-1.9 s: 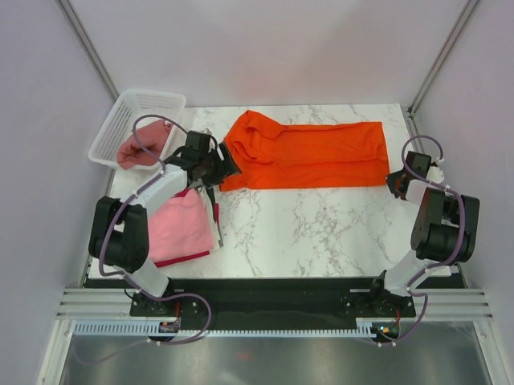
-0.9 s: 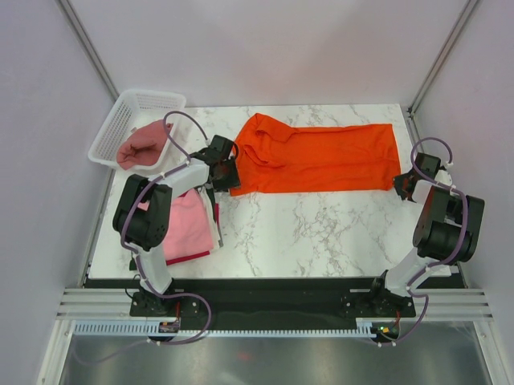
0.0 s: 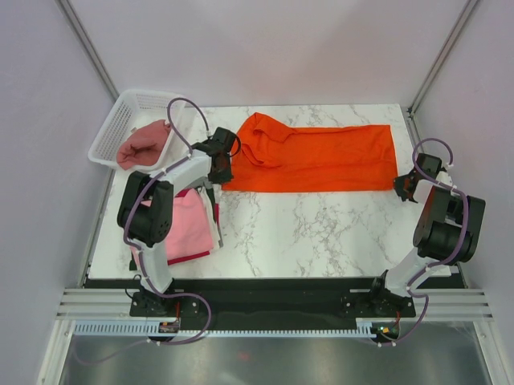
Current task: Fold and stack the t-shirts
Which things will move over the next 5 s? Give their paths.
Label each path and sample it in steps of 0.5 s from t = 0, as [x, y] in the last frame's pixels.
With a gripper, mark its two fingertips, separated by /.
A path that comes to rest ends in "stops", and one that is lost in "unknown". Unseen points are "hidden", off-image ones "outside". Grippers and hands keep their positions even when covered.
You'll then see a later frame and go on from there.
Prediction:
orange t-shirt: [313, 158] [313, 158] [313, 158] [313, 158] [313, 158] [309, 159] [307, 148] [305, 170] [312, 174] stops
robot's left gripper: [221, 183]/[225, 182] [218, 184]/[235, 180] [234, 206]/[244, 195] [238, 202]/[244, 191] [237, 191]/[240, 181] [230, 186]/[230, 186] [231, 153]/[231, 153] [223, 202]/[223, 202] [231, 207]/[232, 205] [216, 197]/[236, 180] [231, 149]/[248, 134]
robot's right gripper: [396, 187]/[396, 187] [395, 187]/[395, 187] [394, 189]/[394, 189] [393, 188]/[393, 188] [393, 187]/[393, 187] [391, 188]/[391, 188] [395, 164]/[395, 164] [393, 199]/[393, 199] [403, 202]/[403, 202] [413, 184]/[417, 197] [395, 149]/[399, 157]

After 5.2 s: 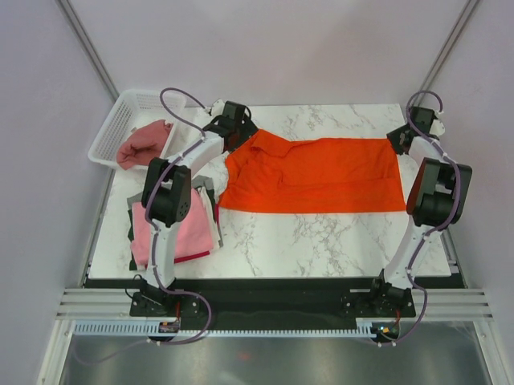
orange t-shirt: [312, 174] [312, 174] [312, 174] [312, 174] [312, 174] [312, 172] [313, 171] [313, 176] [312, 182] [310, 186] [309, 188]
robot's left gripper: [239, 144]/[254, 131] [246, 139]/[260, 127] [250, 141]/[263, 130] [254, 146]/[260, 140] [253, 138]/[253, 138] [251, 116]/[251, 116] [252, 122]/[252, 122] [250, 134]/[250, 134] [249, 149]/[249, 149] [245, 171]/[245, 171] [245, 191]/[245, 191]
robot's right gripper: [390, 138]/[394, 145] [391, 133]/[397, 142] [393, 139]/[394, 139] [393, 139]/[393, 139] [393, 139]/[393, 139] [391, 139]/[391, 139] [398, 132]/[398, 132] [401, 137]/[401, 137] [406, 151]/[406, 151] [403, 167]/[403, 167] [404, 181]/[405, 182]

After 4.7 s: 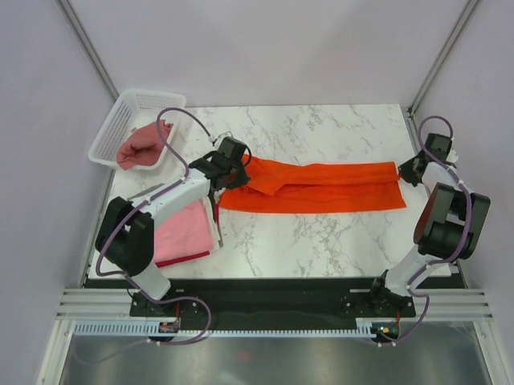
robot's left gripper: [245, 180]/[245, 180] [239, 197]/[248, 193] [227, 191]/[248, 182] [220, 188]/[241, 179] [226, 188]/[245, 180] [231, 186]/[248, 179] [233, 187]/[249, 181] stops
robot's right gripper: [402, 174]/[402, 174] [405, 181]/[408, 188] [382, 160]/[391, 169] [353, 172]/[363, 179] [317, 184]/[322, 186] [278, 200]/[284, 203] [271, 200]/[277, 202] [271, 201]/[275, 203] [276, 201]/[276, 201] [280, 205]/[280, 205] [282, 202]/[289, 205]

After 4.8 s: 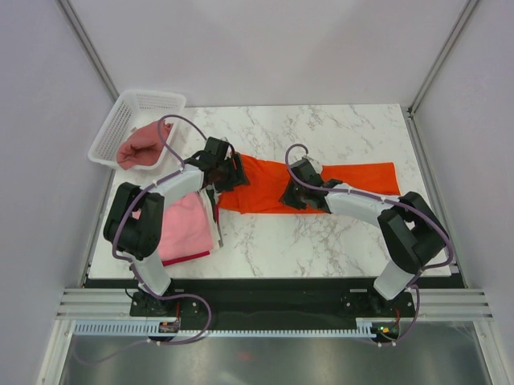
orange t-shirt: [309, 188] [309, 188] [309, 188] [309, 188] [306, 192] [301, 199] [296, 205] [294, 204] [294, 204] [293, 199] [292, 192]
robot's left gripper: [233, 189]/[249, 183] [233, 189]/[250, 184] [239, 199]/[256, 194] [241, 211]/[256, 201] [246, 196]/[259, 184] [250, 171]/[262, 160] [254, 151]/[265, 141] [249, 144]/[260, 134] [248, 137]/[253, 133] [249, 135]/[249, 135] [239, 129]/[252, 115]
robot's right gripper: [281, 201]/[284, 202] [291, 199]/[299, 202] [351, 188]/[357, 192] [370, 197]/[375, 200] [370, 202]/[374, 205] [339, 215]/[343, 218] [279, 249]/[289, 251] [298, 151]/[314, 156] [305, 142]/[317, 147] [298, 137]/[298, 137] [310, 118]/[319, 127]

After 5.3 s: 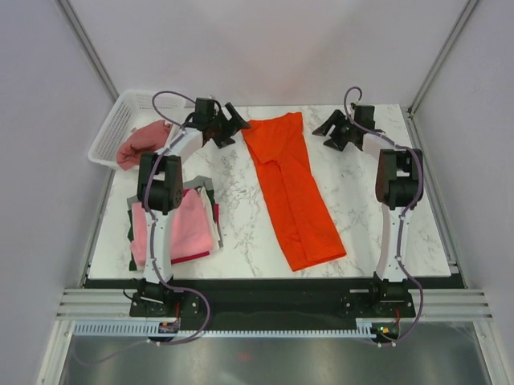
orange t-shirt: [292, 192] [292, 192] [292, 192] [292, 192] [281, 195] stops
robot's left gripper: [236, 141]/[251, 127] [240, 180]/[259, 171] [251, 229]/[271, 226] [245, 248]/[265, 245] [239, 258]/[260, 254] [239, 264]/[254, 262] [244, 268]/[257, 266] [256, 269]/[256, 269] stops
robot's right gripper: [314, 133]/[325, 143] [325, 186]/[338, 193] [328, 219]/[343, 225] [325, 243]/[341, 247] [296, 262]/[311, 265] [300, 256]/[314, 258] [303, 262]/[314, 262] [311, 267]/[311, 267] [317, 269]/[318, 269] [304, 267]/[317, 268] [310, 266]/[310, 266]

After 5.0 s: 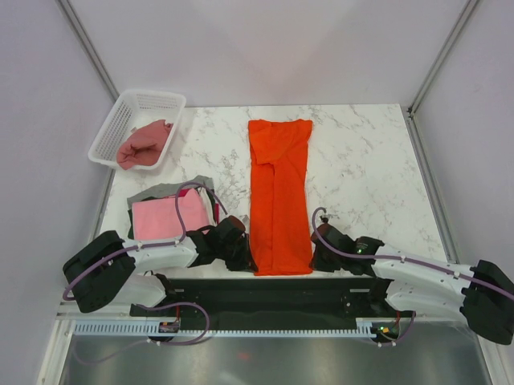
orange t-shirt: [279, 197] [279, 197] [280, 182] [281, 173] [280, 167] stops
robot's left gripper: [256, 269]/[256, 269] [255, 270]/[255, 270] [262, 240]/[262, 240] [257, 196]/[257, 196] [258, 171]/[258, 171] [246, 162]/[262, 149] [249, 202]/[263, 195] [247, 210]/[259, 207] [251, 209]/[256, 208] [254, 210]/[254, 210] [253, 211]/[253, 211]
robot's right gripper: [310, 266]/[310, 266] [313, 266]/[313, 266] [311, 225]/[311, 225] [311, 182]/[311, 182] [306, 162]/[306, 162] [298, 148]/[318, 156] [314, 189]/[322, 192] [304, 202]/[312, 204] [307, 205]/[307, 205] [312, 204]/[312, 204] [317, 206]/[317, 206]

